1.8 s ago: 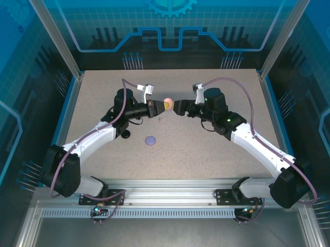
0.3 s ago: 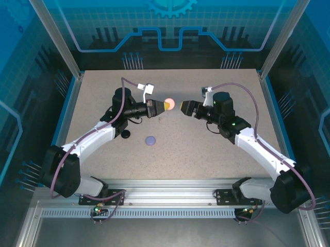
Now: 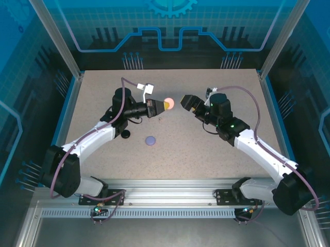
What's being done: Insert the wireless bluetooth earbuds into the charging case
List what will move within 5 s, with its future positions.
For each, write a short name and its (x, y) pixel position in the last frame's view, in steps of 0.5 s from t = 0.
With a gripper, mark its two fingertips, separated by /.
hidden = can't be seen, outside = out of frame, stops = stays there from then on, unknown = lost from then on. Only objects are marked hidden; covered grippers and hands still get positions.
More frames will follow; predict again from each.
robot's right gripper: (183, 100)/(193, 107) (167, 93)/(176, 104) (165, 96)/(169, 103) (165, 96)/(169, 102) (166, 96)/(170, 102) (167, 96)/(170, 102) (179, 88)/(188, 100) (180, 96)/(192, 95) (174, 102)/(185, 101) (176, 105)/(186, 104) (180, 109)/(188, 109)

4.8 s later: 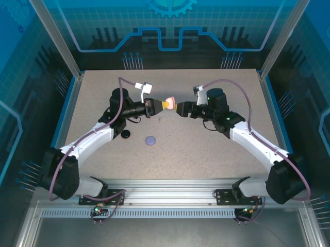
pink charging case: (170, 103) (170, 102) (171, 101) (171, 100) (170, 98) (173, 91) (176, 86) (173, 89) (171, 90) stops
robot's left gripper: (166, 104)/(167, 104) (167, 102)/(167, 103) (167, 102)/(167, 102) (167, 102)/(167, 102) (166, 101)/(168, 102) (158, 93)/(166, 95) (159, 85)/(169, 91) (163, 92)/(170, 96) (165, 94)/(170, 97) (167, 93)/(171, 95) (168, 95)/(170, 96)
robot's right gripper: (177, 107)/(186, 106) (179, 107)/(184, 107) (176, 104)/(181, 104) (174, 103)/(178, 103) (173, 101)/(173, 101) (181, 89)/(181, 89) (182, 86)/(182, 86) (177, 89)/(177, 89) (175, 90)/(175, 90) stops

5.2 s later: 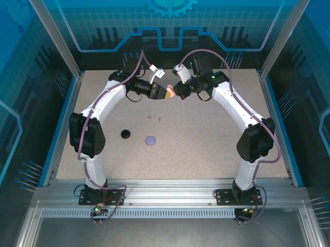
pink charging case: (170, 91) (168, 90) (153, 79) (138, 73) (126, 70) (125, 70) (125, 71) (125, 72) (125, 73) stops
robot's left gripper: (168, 95)/(170, 96) (165, 93)/(167, 94) (152, 84)/(154, 84) (137, 77)/(140, 78) (127, 74)/(129, 75) (126, 74)/(128, 75) (126, 75)/(129, 76) (127, 77)/(129, 78) stops
robot's right gripper: (174, 91)/(174, 91) (173, 89)/(180, 85) (177, 87)/(188, 85) (160, 109)/(170, 109) (148, 113)/(155, 113) (147, 118)/(153, 117) (146, 118)/(152, 117) (147, 118)/(152, 117) (148, 117)/(151, 117) (148, 116)/(149, 116) (149, 114)/(149, 114)

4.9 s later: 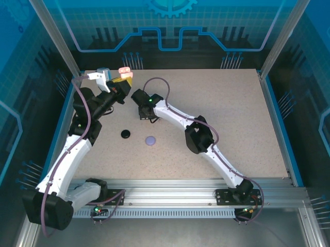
pink charging case: (125, 73) (134, 79) (144, 86) (152, 90) (156, 92) (157, 93) stops
robot's left gripper: (127, 78)/(130, 78) (133, 81)/(136, 82) (146, 90)/(148, 93) (154, 95)/(156, 98) (159, 95)/(161, 99) stops
robot's right gripper: (148, 116)/(149, 116) (158, 96)/(158, 96) (177, 77)/(177, 77) (174, 76)/(175, 76) (161, 85)/(161, 84) (159, 87)/(159, 87) (157, 87)/(157, 87) (158, 88)/(158, 88) (157, 88)/(157, 88) (156, 81)/(156, 81) (160, 86)/(161, 86)

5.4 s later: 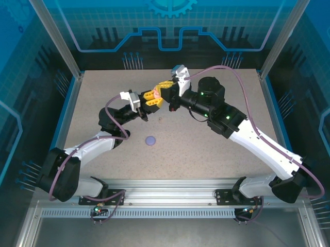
pink charging case: (159, 92) (160, 92) (160, 92) (161, 92) (161, 89) (158, 90) (153, 92) (144, 91) (137, 89) stops
pink earbud: (157, 91) (158, 91) (159, 90) (160, 90) (159, 88) (156, 89) (151, 92) (142, 91) (135, 90) stops
robot's left gripper: (161, 94)/(162, 98) (161, 94)/(163, 98) (163, 96)/(164, 100) (163, 96)/(165, 99) (163, 92)/(164, 95) (159, 91)/(161, 95) (155, 96)/(157, 99) (144, 93)/(147, 96) (138, 91)/(141, 94) stops
robot's right gripper: (159, 86)/(159, 86) (159, 88)/(159, 88) (160, 93)/(160, 92) (158, 98)/(163, 91) (165, 84)/(178, 73) (184, 78)/(200, 77) (175, 99)/(189, 102) (160, 111)/(170, 111) (155, 117)/(163, 116) (157, 119)/(164, 118) (157, 119)/(163, 118)

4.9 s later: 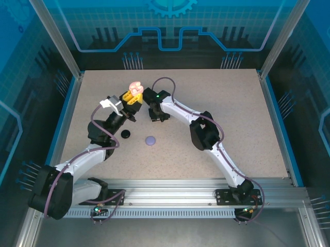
pink charging case: (136, 89) (136, 89) (136, 89) (136, 89) (137, 89) (139, 89) (148, 93) (153, 93) (159, 94) stops
pink earbud: (134, 89) (134, 89) (134, 89) (134, 89) (135, 89) (137, 90) (146, 93) (151, 93) (157, 93) stops
robot's left gripper: (137, 91)/(140, 94) (137, 91)/(140, 93) (137, 91)/(140, 94) (137, 91)/(140, 94) (137, 91)/(140, 94) (140, 91)/(143, 94) (149, 96)/(151, 99) (157, 97)/(159, 100) (160, 96)/(162, 99) stops
robot's right gripper: (157, 119)/(163, 118) (157, 119)/(162, 118) (158, 119)/(161, 119) (158, 119)/(161, 119) (161, 116)/(164, 115) (168, 98)/(170, 98) (179, 82)/(182, 82) (175, 81)/(178, 81) (164, 87)/(167, 87) (161, 86)/(164, 85) (160, 88)/(163, 87)

